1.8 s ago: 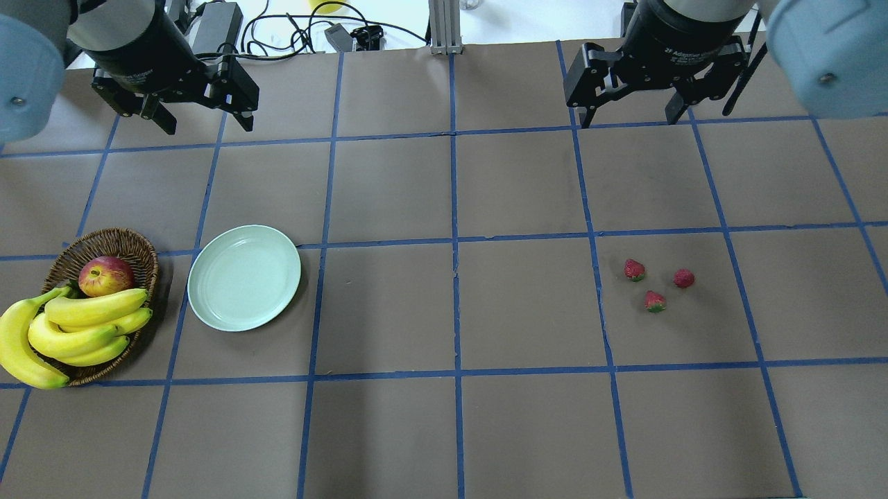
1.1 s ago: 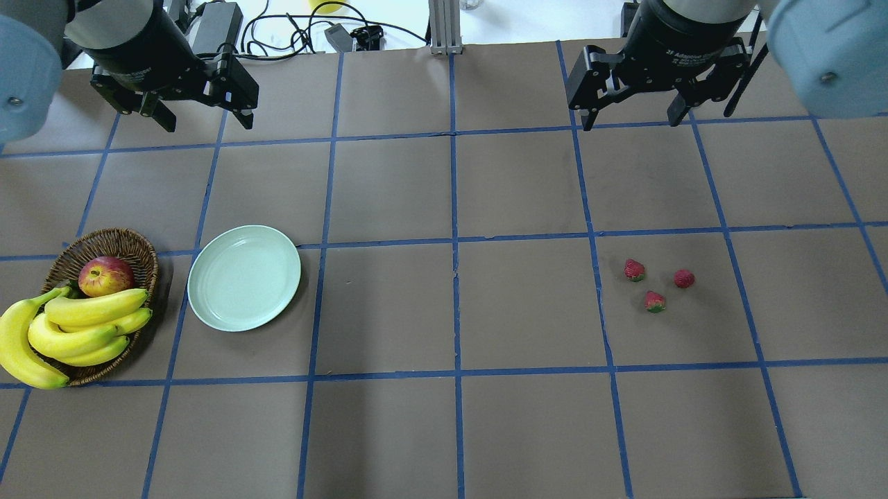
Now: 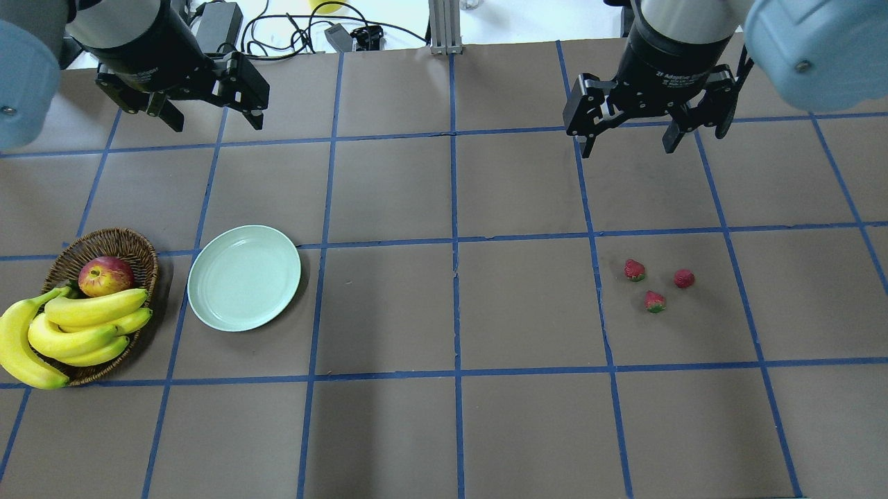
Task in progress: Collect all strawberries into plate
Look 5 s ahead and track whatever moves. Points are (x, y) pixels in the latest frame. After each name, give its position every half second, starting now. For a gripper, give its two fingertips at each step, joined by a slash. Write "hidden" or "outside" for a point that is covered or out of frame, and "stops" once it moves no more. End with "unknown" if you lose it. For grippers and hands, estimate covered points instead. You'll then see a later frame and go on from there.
red strawberry: (634, 270) (634, 270) (634, 270) (634, 270) (634, 270) (634, 270) (634, 269) (624, 258) (536, 249) (445, 258) (434, 268)
robot's left gripper: (186, 126)/(258, 124) (196, 126)/(269, 125) (201, 132)/(273, 131) (199, 126)/(271, 124) (203, 125)/(274, 124) (210, 140)/(280, 138) (206, 143)/(276, 140) (205, 145)/(275, 143) (201, 142)/(272, 139) (197, 145)/(267, 142) (192, 147)/(262, 143)
robot's right gripper: (585, 150)/(662, 146) (580, 142)/(654, 138) (575, 193)/(641, 190) (581, 237)/(636, 233) (598, 256)/(646, 249) (606, 274)/(650, 267) (617, 277)/(643, 273) (610, 263)/(627, 262) (522, 253)/(539, 255) (437, 259)/(453, 264) (426, 272)/(443, 276)

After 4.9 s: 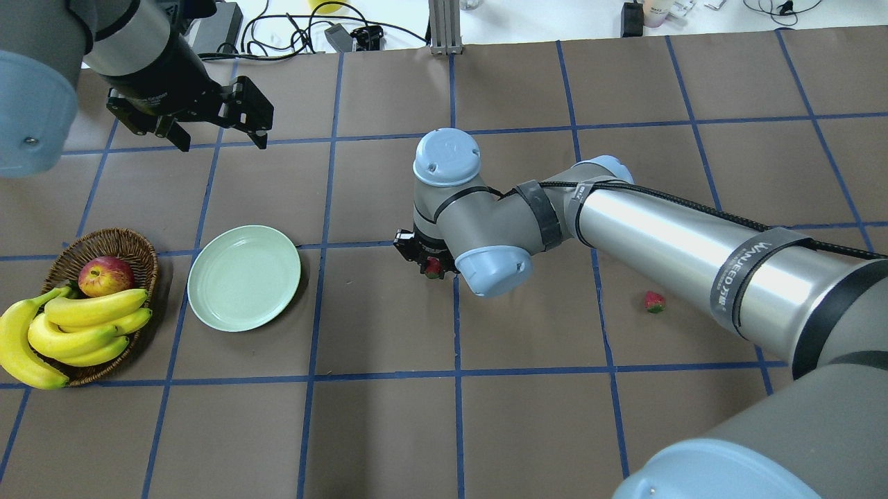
red strawberry: (433, 268) (437, 271) (437, 272) (437, 272) (437, 272) (437, 272) (436, 271) (430, 268) (345, 230) (277, 229) (253, 243)
red strawberry: (655, 301) (655, 301) (655, 301) (655, 301) (655, 301) (655, 301) (654, 300) (648, 289) (573, 272) (476, 262) (418, 262)
robot's left gripper: (192, 146)/(262, 143) (193, 151)/(263, 147) (225, 177)/(291, 170) (332, 208)/(389, 194) (403, 254)/(452, 239) (414, 267)/(460, 254) (420, 273)/(451, 264) (420, 270)/(436, 266) (339, 229)/(357, 227) (264, 226)/(282, 225) (248, 252)/(264, 252)
robot's right gripper: (425, 269)/(441, 274) (424, 262)/(469, 269) (494, 246)/(547, 250) (577, 269)/(632, 272) (623, 290)/(676, 291) (629, 301)/(678, 303) (642, 303)/(662, 304) (633, 289)/(651, 289) (562, 271)/(581, 274) (464, 260)/(481, 267) (395, 262)/(410, 270)

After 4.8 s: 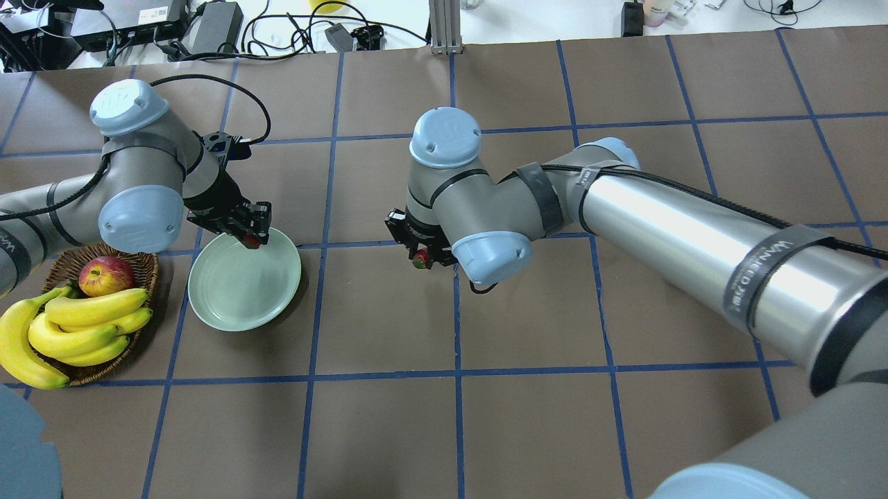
red strawberry: (251, 238) (255, 249) (258, 259) (258, 259) (258, 259) hidden hidden (258, 259) stops
red strawberry: (422, 258) (413, 267) (405, 276) (405, 276) (405, 276) (404, 274) (408, 271) (389, 253) (322, 221) (263, 217) (219, 242)
robot's left gripper: (250, 241)/(266, 241) (246, 255)/(263, 255) (221, 222)/(269, 220) (306, 227)/(356, 216) (390, 258)/(440, 249) (394, 270)/(440, 265) (401, 276)/(428, 274) (386, 258)/(403, 257) (319, 226)/(336, 225) (247, 227)/(264, 227) (219, 249)/(235, 249)
robot's right gripper: (414, 257)/(429, 265) (395, 272)/(409, 279) (392, 256)/(429, 272) (475, 229)/(527, 239) (596, 233)/(649, 234) (675, 237)/(727, 233) (678, 253)/(728, 249) (668, 279)/(716, 275) (667, 287)/(703, 284) (675, 286)/(692, 285) (670, 275)/(688, 274)

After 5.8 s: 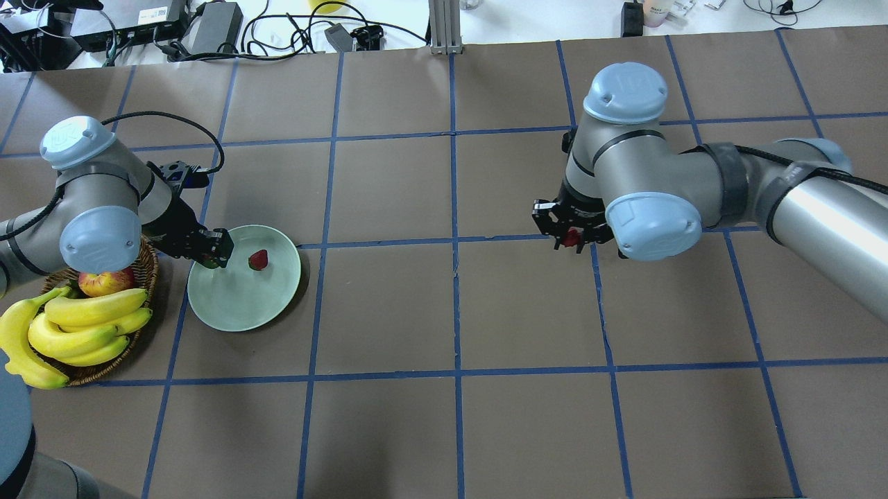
red strawberry: (570, 238) (490, 249) (437, 264) (409, 274) (409, 274) (409, 274) (409, 274) (409, 274) (409, 274) (356, 260) (286, 245)
robot's left gripper: (213, 264)/(228, 264) (201, 262)/(226, 261) (185, 249)/(229, 248) (179, 242)/(226, 242) (203, 236)/(252, 234) (308, 230)/(360, 223) (377, 253)/(427, 249) (386, 270)/(431, 268) (399, 276)/(424, 275) (392, 267)/(409, 266) (286, 248)/(303, 248)
robot's right gripper: (559, 246)/(577, 249) (457, 257)/(473, 265) (403, 274)/(417, 282) (390, 271)/(421, 287) (427, 217)/(476, 237) (543, 163)/(605, 174) (592, 134)/(664, 134) (602, 107)/(679, 104) (606, 122)/(687, 121) stops

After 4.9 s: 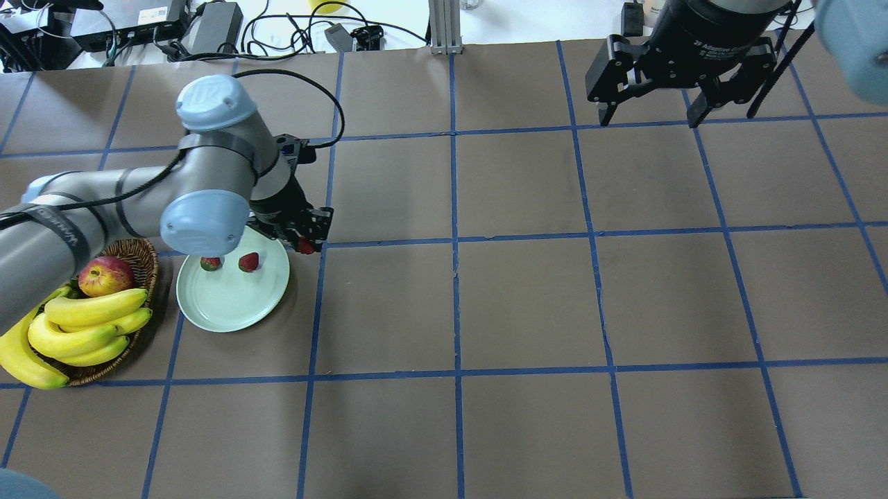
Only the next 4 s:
red strawberry: (304, 245) (231, 252) (231, 272) stops
robot's left gripper: (307, 249)/(324, 248) (227, 255)/(243, 255) (213, 263)/(242, 264) (195, 242)/(243, 242) (178, 188)/(236, 190) (204, 176)/(272, 173) (218, 171)/(288, 164) (213, 166)/(285, 158) (211, 160)/(283, 152)

